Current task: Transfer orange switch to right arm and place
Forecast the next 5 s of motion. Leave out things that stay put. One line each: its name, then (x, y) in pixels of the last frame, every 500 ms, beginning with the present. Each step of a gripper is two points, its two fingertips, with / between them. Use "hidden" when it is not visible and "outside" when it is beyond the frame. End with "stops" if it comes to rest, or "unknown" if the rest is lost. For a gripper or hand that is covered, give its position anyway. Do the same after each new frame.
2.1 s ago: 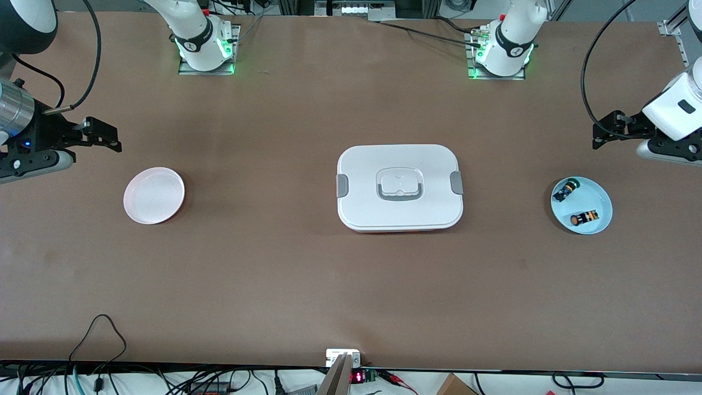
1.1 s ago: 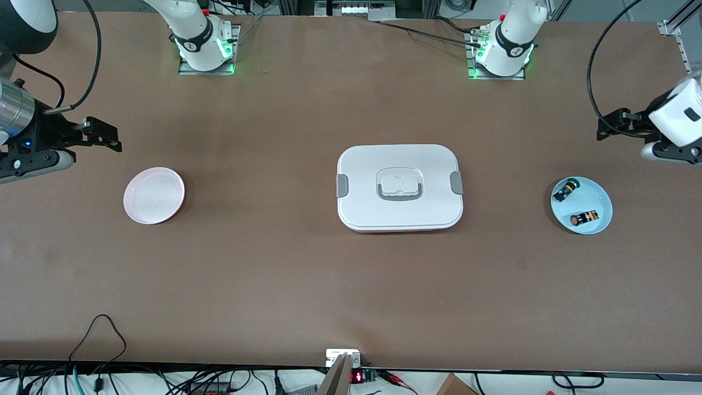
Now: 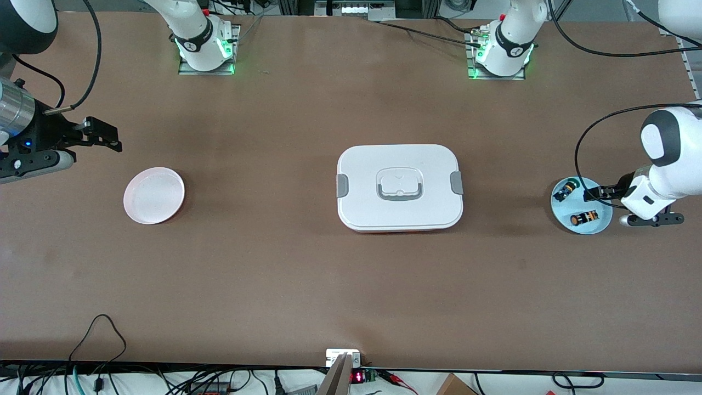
orange and black switch: (585, 217) (585, 217) (585, 217) (584, 217) (581, 216) (583, 215) (577, 205) (535, 188) (475, 174) (439, 171) (402, 168)
robot's left gripper: (586, 198)/(617, 197) (585, 215)/(616, 210) (576, 223)/(604, 217) (574, 222)/(601, 216) (570, 223)/(596, 217) (575, 224)/(595, 219) (580, 206)/(603, 204) (535, 191)/(555, 193) (463, 164)/(477, 181) (413, 157)/(421, 186) (366, 141)/(372, 174)
robot's right gripper: (76, 158)/(118, 148) (76, 158)/(118, 148) (76, 158)/(118, 148) (76, 158)/(118, 148) (76, 158)/(118, 148) (76, 158)/(118, 148) (76, 158)/(118, 148) (75, 158)/(118, 149) (74, 162)/(117, 153) (73, 170)/(114, 162) (93, 175)/(133, 164)

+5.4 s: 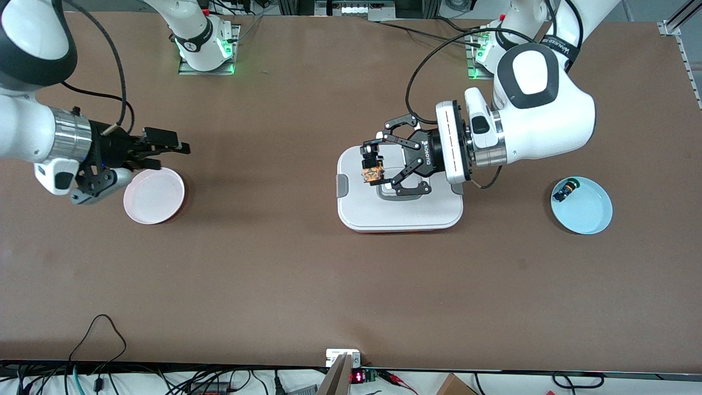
robot's right gripper: (164, 166)/(190, 151) (238, 175)/(241, 165) (316, 187)/(303, 187) (350, 186)/(336, 187) (367, 185)/(352, 187) (377, 181)/(363, 182) (382, 179)/(370, 179) (384, 175)/(374, 175) stops

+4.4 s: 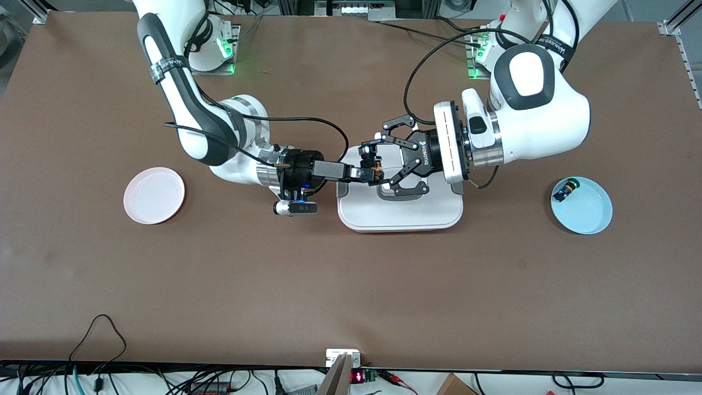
orange and black switch: (371, 165) (371, 165) (369, 163) (367, 161) (363, 161) (341, 163) (291, 163) (236, 158) (194, 158) (166, 161) (137, 164)
robot's left gripper: (363, 148)/(369, 182) (363, 148)/(369, 182) (362, 148)/(368, 182) (359, 145)/(364, 179) (365, 141)/(372, 186) (366, 141)/(373, 187) (384, 130)/(387, 177) (409, 116)/(410, 159) (438, 116)/(454, 147) (491, 136)/(522, 154) (557, 156)/(600, 162)
robot's right gripper: (384, 177)/(376, 175) (385, 175)/(379, 173) (384, 173)/(379, 171) (380, 168)/(375, 165) (379, 168)/(373, 165) (365, 171)/(360, 167) (301, 171)/(294, 167) (253, 164)/(247, 160) (202, 162)/(199, 157) (159, 166)/(163, 160) (121, 170)/(133, 164)

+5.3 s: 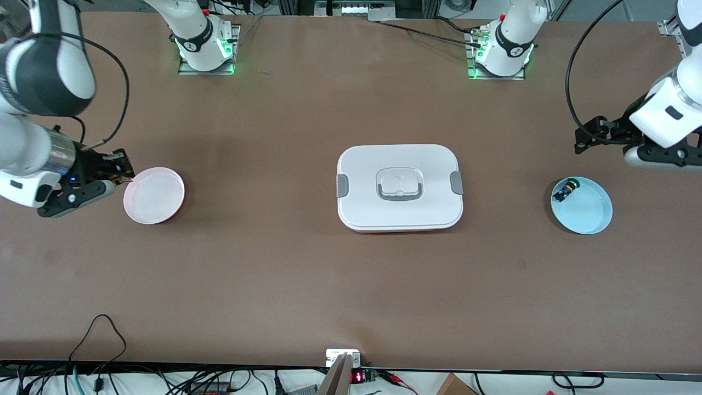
orange and black switch: (122, 166) (141, 181) (154, 185) (159, 190) (159, 194) stops
robot's right gripper: (118, 180)/(131, 174) (135, 196)/(147, 192) (146, 196)/(158, 194) (148, 201)/(159, 199) (150, 204)/(161, 202) (149, 205)/(162, 203) (134, 205)/(162, 201) (110, 196)/(145, 190) (91, 169)/(131, 160) (74, 157)/(117, 147) (71, 159)/(114, 149)

